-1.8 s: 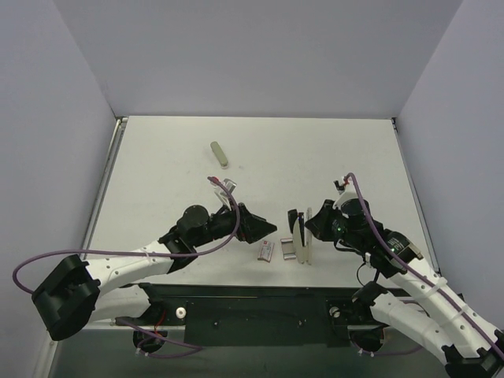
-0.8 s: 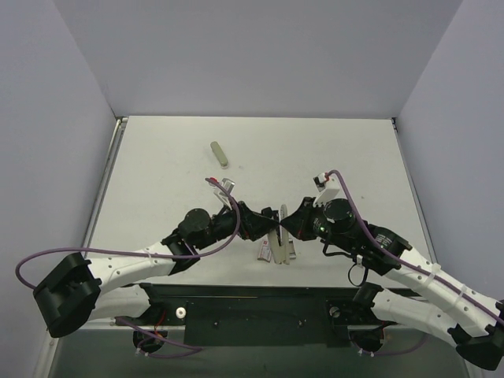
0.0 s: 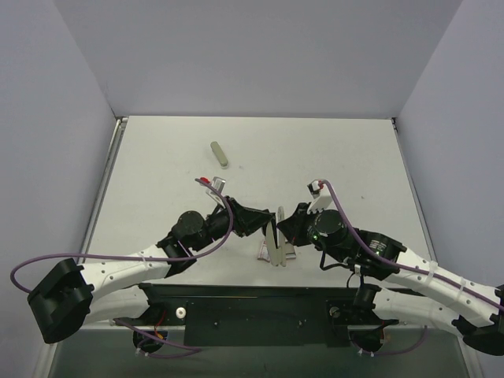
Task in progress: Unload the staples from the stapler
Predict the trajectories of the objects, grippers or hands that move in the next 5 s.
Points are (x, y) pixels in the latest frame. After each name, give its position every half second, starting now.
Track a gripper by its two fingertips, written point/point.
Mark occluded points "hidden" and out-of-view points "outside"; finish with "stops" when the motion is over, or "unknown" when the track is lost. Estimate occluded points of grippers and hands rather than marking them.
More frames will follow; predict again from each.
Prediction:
grey and black stapler: (275, 236) (275, 241) (275, 261) (271, 278) (270, 283) (269, 286) (267, 290) (265, 292) (267, 285) (272, 273) (272, 250)
robot's left gripper: (268, 213)/(272, 214) (268, 218)/(272, 220) (276, 233)/(278, 238) (276, 254)/(276, 261) (276, 263)/(275, 271) (275, 265)/(273, 274) (274, 269)/(272, 278) (270, 270)/(269, 279) (271, 263)/(270, 273) (276, 248)/(277, 258) (277, 222)/(282, 231)
robot's right gripper: (278, 224)/(280, 224) (281, 224)/(289, 222) (291, 232)/(304, 222) (274, 263)/(282, 249) (274, 272)/(278, 261) (275, 278)/(278, 266) (274, 280)/(275, 275) (276, 284)/(277, 279) (279, 283)/(282, 274) (288, 261)/(295, 249) (296, 227)/(299, 225)

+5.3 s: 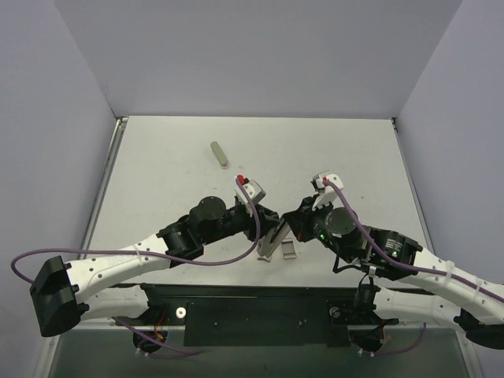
grey and black stapler: (272, 235) (272, 228) (271, 224) (267, 219) (264, 214) (262, 208) (266, 201) (261, 201) (255, 201) (253, 200) (258, 199)
robot's left gripper: (274, 213)/(280, 220) (273, 207)/(279, 214) (271, 203)/(277, 210) (264, 196)/(271, 203) (259, 186)/(267, 193) (260, 173)/(268, 178) (264, 165)/(273, 170) (261, 156)/(270, 161) (264, 152)/(273, 157) (267, 151)/(275, 156) (261, 149)/(269, 154)
robot's right gripper: (284, 214)/(286, 213) (280, 205)/(282, 205) (276, 204)/(278, 204) (275, 201)/(277, 202) (275, 199)/(277, 200) (275, 204)/(276, 204) (272, 204)/(273, 204) (263, 205)/(265, 206) (254, 203)/(256, 203) (253, 202)/(254, 202) (257, 195)/(259, 195)

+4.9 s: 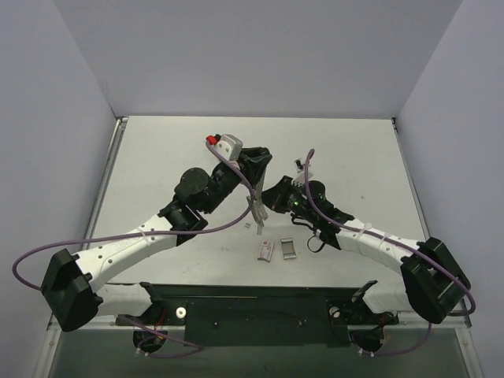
grey and black stapler: (258, 198) (254, 202) (243, 206) (237, 208) (240, 213) (246, 225) (244, 234) (249, 251) (252, 264) (251, 269) (253, 271)
robot's left gripper: (262, 148)/(270, 154) (248, 160)/(256, 166) (236, 163)/(244, 169) (218, 165)/(226, 167) (216, 174)/(224, 175) (229, 195)/(235, 197) (236, 209)/(241, 211) (247, 226)/(250, 233) (255, 241)/(254, 250) (257, 248)/(256, 258) (260, 259)/(258, 269)
robot's right gripper: (256, 195)/(257, 196) (275, 194)/(276, 194) (284, 210)/(286, 210) (262, 243)/(264, 242) (256, 240)/(258, 239) (266, 232)/(268, 231) (268, 225)/(269, 224) (267, 243)/(268, 241) (268, 270)/(268, 267) (255, 271)/(255, 269) (257, 282)/(257, 280)

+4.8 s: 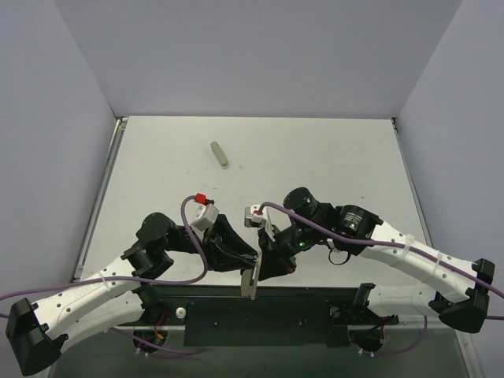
grey and black stapler: (251, 272) (256, 268) (258, 242) (254, 189) (250, 155) (247, 152) (243, 159) (241, 161) stops
robot's left gripper: (259, 255)/(257, 265) (260, 253)/(259, 263) (252, 223)/(256, 232) (247, 169)/(255, 173) (245, 137)/(254, 138) (242, 136)/(250, 136) (240, 147)/(247, 148) (239, 149)/(246, 150) (240, 149)/(247, 151) (232, 155)/(250, 159) (226, 137)/(247, 139)
robot's right gripper: (255, 279)/(255, 277) (260, 275)/(260, 273) (276, 239)/(277, 237) (295, 230)/(297, 229) (300, 232)/(302, 231) (294, 237)/(296, 236) (290, 239)/(292, 238) (285, 240)/(287, 239) (285, 244)/(293, 239) (284, 246)/(296, 240) (285, 247)/(299, 243)

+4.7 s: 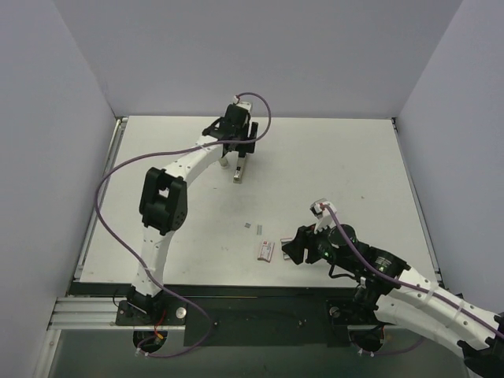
open staple box tray: (288, 248) (288, 248) (288, 248) (288, 248) hidden hidden (296, 241) stops
robot's left gripper: (230, 144)/(249, 148) (229, 156)/(250, 160) (230, 196)/(250, 201) (228, 210)/(246, 216) (226, 210)/(244, 215) (226, 210)/(243, 216) (224, 210)/(242, 215) (222, 211)/(239, 216) (219, 211)/(236, 217) (211, 213)/(231, 219) (202, 216)/(223, 220)
robot's right gripper: (282, 248)/(295, 242) (286, 249)/(300, 246) (286, 256)/(288, 256) (279, 261)/(281, 260) (278, 257)/(280, 257) (288, 254)/(290, 254) (298, 248)/(300, 248) (303, 246)/(305, 246) (282, 232)/(294, 232) (256, 227)/(271, 227) (252, 227)/(266, 227)

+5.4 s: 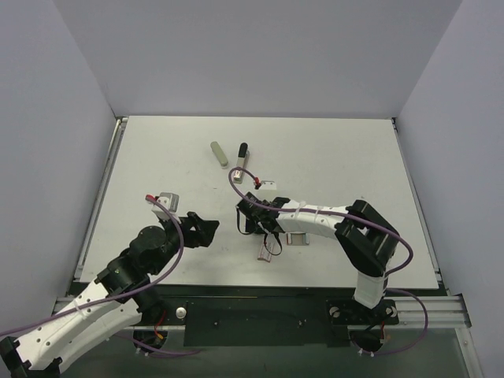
robot's right gripper: (253, 227)/(266, 228) (254, 228)/(265, 228) (258, 227)/(265, 227) (257, 227)/(261, 227) (258, 226)/(262, 226) (276, 226)/(280, 226) (296, 229)/(300, 229) (297, 233)/(301, 233) (294, 232)/(298, 232) stops

